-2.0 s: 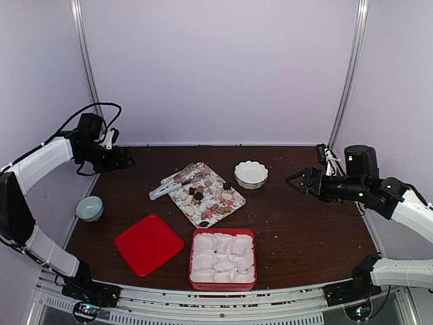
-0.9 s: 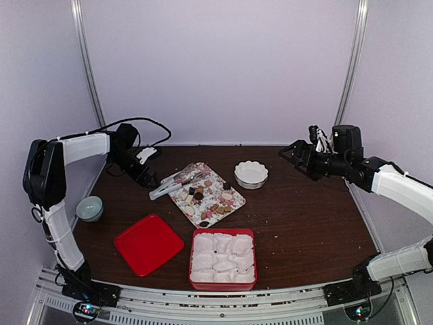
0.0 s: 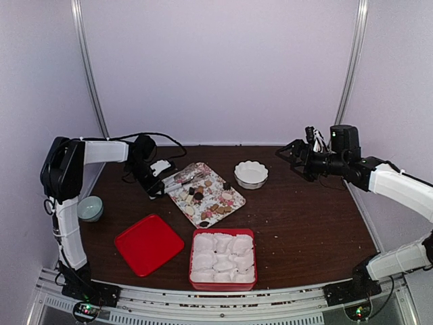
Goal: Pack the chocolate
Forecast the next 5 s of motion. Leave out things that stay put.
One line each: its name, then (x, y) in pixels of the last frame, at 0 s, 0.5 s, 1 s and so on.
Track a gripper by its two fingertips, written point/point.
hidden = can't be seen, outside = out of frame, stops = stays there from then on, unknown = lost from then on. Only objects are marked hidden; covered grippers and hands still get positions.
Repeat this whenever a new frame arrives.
metal tongs with white handles: (177, 181) (177, 181) (175, 180) (187, 143) (214, 135) (231, 136) (235, 138) (236, 141) (237, 144) stops
robot's left gripper: (156, 188)/(163, 197) (159, 192)/(163, 198) (158, 189)/(162, 193) (163, 155)/(167, 158) (198, 146)/(203, 150) (216, 147)/(221, 151) (217, 149)/(222, 154) (217, 151)/(221, 156) (217, 154)/(221, 159) (216, 155)/(220, 160) (214, 149)/(223, 160)
robot's right gripper: (277, 153)/(290, 167) (277, 154)/(290, 168) (277, 154)/(290, 168) (275, 138)/(287, 156) (245, 121)/(257, 143) (248, 119)/(257, 137) (247, 122)/(254, 137) (251, 124)/(259, 145) (260, 118)/(265, 138) (262, 122)/(264, 134) (261, 123)/(263, 135)

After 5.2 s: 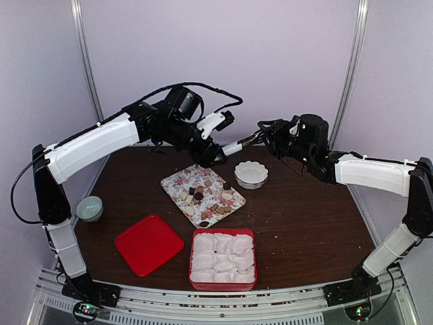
metal tongs with white handles: (238, 146) (237, 148) (235, 151) (234, 153) (232, 155) (231, 155) (230, 154) (214, 141) (202, 141) (187, 162) (172, 184)
robot's left gripper: (216, 151)/(226, 162) (217, 156)/(227, 167) (222, 164)/(229, 173) (221, 167)/(226, 174) (219, 169)/(224, 176) (216, 167)/(221, 174) (216, 166)/(220, 171) (202, 161)/(207, 165) (191, 153)/(196, 156) (169, 169)/(174, 172) (156, 195)/(163, 201)
robot's right gripper: (260, 124)/(263, 135) (255, 127)/(258, 139) (253, 129)/(256, 140) (253, 130)/(256, 142) (253, 130)/(256, 142) (253, 131)/(256, 143) (252, 131)/(255, 144) (263, 120)/(271, 144) (291, 125)/(304, 146) (296, 142)/(311, 161) (295, 151)/(311, 168)

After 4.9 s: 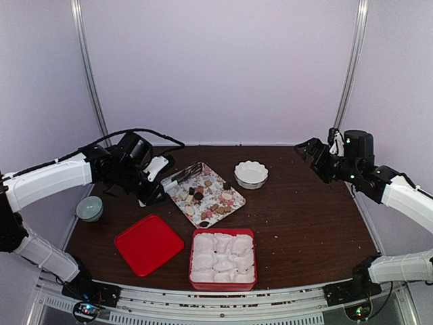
metal tongs with white handles: (173, 182) (170, 188) (170, 190) (171, 191) (172, 193) (172, 192) (169, 186) (166, 186) (167, 211) (162, 249) (163, 261)
small dark chocolate square: (191, 191) (191, 191) (191, 191) (191, 191) (191, 191) (190, 188) (187, 179) (190, 176) (200, 203) (199, 247) (198, 262)
robot's left gripper: (160, 194)/(165, 199) (149, 199)/(156, 205) (156, 198)/(162, 203) (157, 201)/(163, 206) (158, 201)/(165, 205) (159, 201)/(165, 205) (158, 195)/(164, 198) (151, 189)/(156, 193) (149, 219)/(153, 224) (141, 258)/(143, 264) (142, 266)/(144, 272)
robot's right gripper: (295, 148)/(311, 165) (295, 156)/(311, 172) (295, 160)/(311, 176) (295, 161)/(311, 176) (295, 161)/(311, 177) (296, 160)/(312, 177) (297, 160)/(312, 177) (296, 161)/(311, 177) (296, 171)/(311, 185) (296, 180)/(313, 193) (296, 180)/(312, 193)

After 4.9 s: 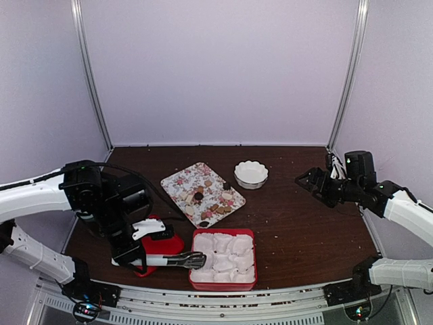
metal tongs with white handles: (162, 261) (164, 265) (164, 265) (166, 229) (171, 192) (177, 196) (179, 198) (179, 196) (177, 191) (174, 185) (171, 182)
small dark chocolate square: (198, 261) (200, 267) (201, 277) (203, 280) stops
rounded dark chocolate: (198, 196) (198, 196) (198, 196) (198, 196) (198, 196) (198, 196) (198, 196) (198, 193) (198, 187) (197, 180) (195, 177)
robot's left gripper: (142, 266)/(144, 272) (143, 270)/(146, 276) (143, 269)/(146, 277) (148, 237)/(153, 244) (154, 195)/(162, 201) (164, 199)/(171, 206) (165, 200)/(172, 207) (166, 204)/(172, 209) (164, 203)/(170, 208) (161, 195)/(167, 200) (156, 192)/(162, 196)

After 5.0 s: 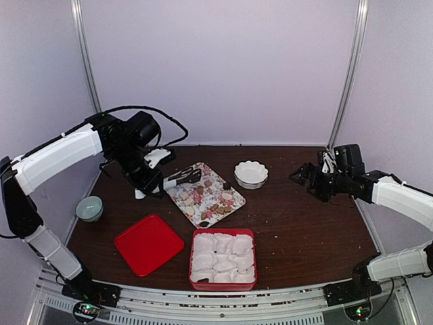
metal tongs with white handles: (170, 182) (174, 201) (167, 238) (166, 244) (168, 249) (174, 244) (182, 180) (196, 179) (203, 184) (204, 185) (205, 188)
rounded dark chocolate: (195, 177) (206, 194) (201, 239) (200, 245) (201, 252) (202, 257) stops
robot's left gripper: (156, 193)/(162, 197) (155, 209)/(160, 215) (145, 244)/(148, 252) (146, 246)/(149, 255) (148, 251)/(151, 260) (150, 248)/(154, 259) (163, 189)/(170, 196) (181, 187)/(188, 193) (191, 190)/(198, 195) (193, 194)/(199, 199) (193, 194)/(199, 198)
robot's right gripper: (290, 177)/(307, 190) (288, 177)/(305, 189) (291, 180)/(307, 192) (295, 183)/(311, 195) (297, 185)/(312, 198) stops

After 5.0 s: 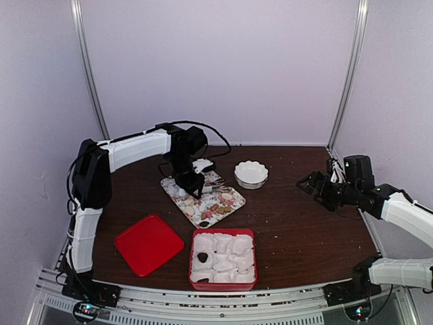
metal tongs with white handles: (205, 188) (202, 179) (182, 186) (175, 218) (173, 228) (171, 217) (168, 200) (166, 187) (165, 190) (165, 193) (167, 195)
dark chocolate block: (227, 186) (224, 175) (209, 180) (206, 217) (204, 227) (202, 232) (200, 237) (199, 242) stops
robot's left gripper: (193, 194)/(199, 198) (188, 187)/(194, 190) (168, 194)/(174, 198) (156, 226)/(160, 233) (153, 233)/(157, 241) (153, 233)/(157, 242) (153, 232)/(158, 242) (148, 191)/(155, 196) (148, 195)/(156, 199) (151, 201)/(158, 205) (154, 204)/(160, 207)
robot's right gripper: (297, 184)/(314, 197) (297, 183)/(313, 196) (295, 183)/(310, 196) (292, 188)/(307, 200) stops

